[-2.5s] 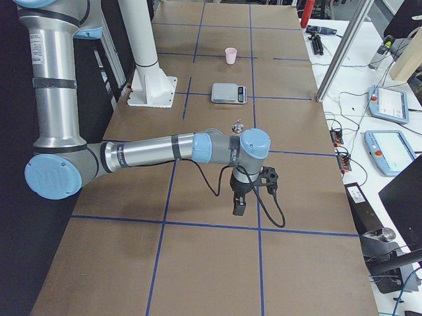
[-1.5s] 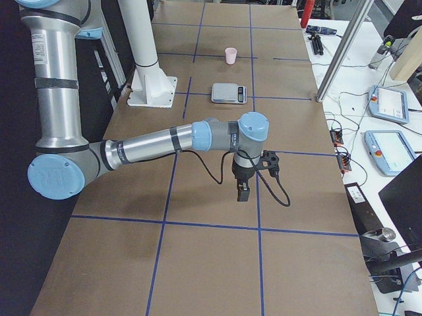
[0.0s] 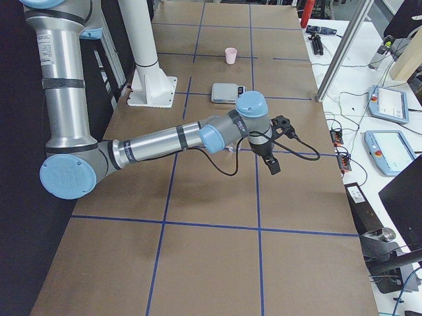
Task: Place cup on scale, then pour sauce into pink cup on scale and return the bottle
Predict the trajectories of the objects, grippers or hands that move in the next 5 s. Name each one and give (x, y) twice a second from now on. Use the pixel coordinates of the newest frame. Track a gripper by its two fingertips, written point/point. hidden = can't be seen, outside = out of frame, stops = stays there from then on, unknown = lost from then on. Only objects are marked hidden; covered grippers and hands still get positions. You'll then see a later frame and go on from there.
pink cup: (231, 56) (231, 56) (231, 56) (231, 56) (232, 57) (232, 57) (232, 57) (233, 58) (236, 61) (239, 64) (238, 70)
left gripper: outside outside outside (231, 43)/(231, 40) (230, 48)/(230, 45) (229, 51)/(229, 49) (229, 53)/(229, 50) (232, 55)/(232, 52) (235, 58)/(235, 55) (238, 60)/(238, 58) (238, 66)/(237, 63)

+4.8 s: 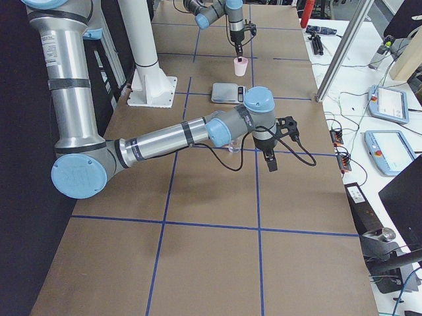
pink cup: (241, 66) (234, 76) (230, 82) (229, 83) (228, 84) hidden hidden hidden (228, 84) stops
right gripper: (273, 171)/(272, 166) (273, 171)/(272, 165) (273, 170)/(272, 165) (273, 168)/(272, 163) (266, 154)/(264, 150) (248, 125)/(246, 121) (240, 125)/(240, 117) (235, 132)/(236, 119) (232, 137)/(234, 121) (233, 140)/(235, 124) (234, 142)/(236, 126)
left gripper: (240, 62)/(239, 59) (234, 71)/(234, 68) (230, 75)/(230, 72) (231, 69)/(230, 66) (231, 66)/(230, 63) outside outside outside outside outside outside

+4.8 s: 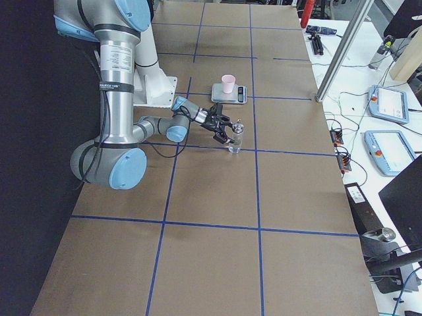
clear glass sauce bottle: (236, 138) (236, 138) (236, 138) (236, 138) (237, 135) (238, 128) (239, 122) (240, 112) (241, 101) (240, 94) (240, 88)
right gripper: (234, 142)/(235, 126) (235, 141)/(236, 125) (236, 141)/(237, 125) (237, 142)/(238, 126) (239, 140)/(239, 123) (242, 132)/(241, 117) (245, 125)/(244, 112) (247, 113)/(245, 103) (249, 100)/(245, 93) (248, 94)/(245, 88) (248, 86)/(244, 80)

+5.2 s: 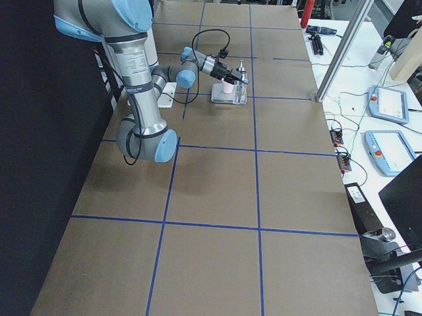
right gripper: (249, 82)/(244, 77) (244, 81)/(240, 75) (240, 80)/(237, 74) (236, 83)/(240, 75) (233, 85)/(242, 76) (233, 88)/(243, 75) (233, 90)/(243, 75) (233, 90)/(244, 75) (233, 90)/(244, 74) (234, 88)/(242, 75) (235, 85)/(239, 76)

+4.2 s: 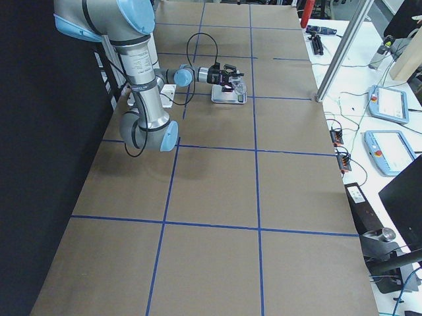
clear glass sauce bottle: (237, 84) (236, 87) (234, 89) (233, 90) (233, 90) (233, 90) (233, 100) (231, 113) (230, 125) (231, 129) (231, 130)
right gripper: (233, 90)/(244, 74) (234, 87)/(241, 76) (235, 84)/(238, 77) (236, 85)/(237, 79) (237, 88)/(237, 81) (238, 90)/(237, 83) (239, 103)/(238, 92) (239, 117)/(238, 104) (237, 129)/(236, 116) (238, 133)/(237, 120) (238, 135)/(237, 121)

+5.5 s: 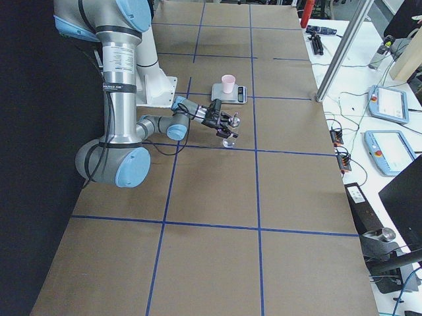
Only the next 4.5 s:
right gripper: (238, 136)/(237, 122) (237, 137)/(236, 122) (236, 137)/(236, 121) (232, 136)/(231, 120) (227, 140)/(227, 124) (224, 148)/(223, 134) (220, 157)/(220, 144) (224, 174)/(224, 162) (238, 200)/(239, 192) (252, 227)/(253, 222)

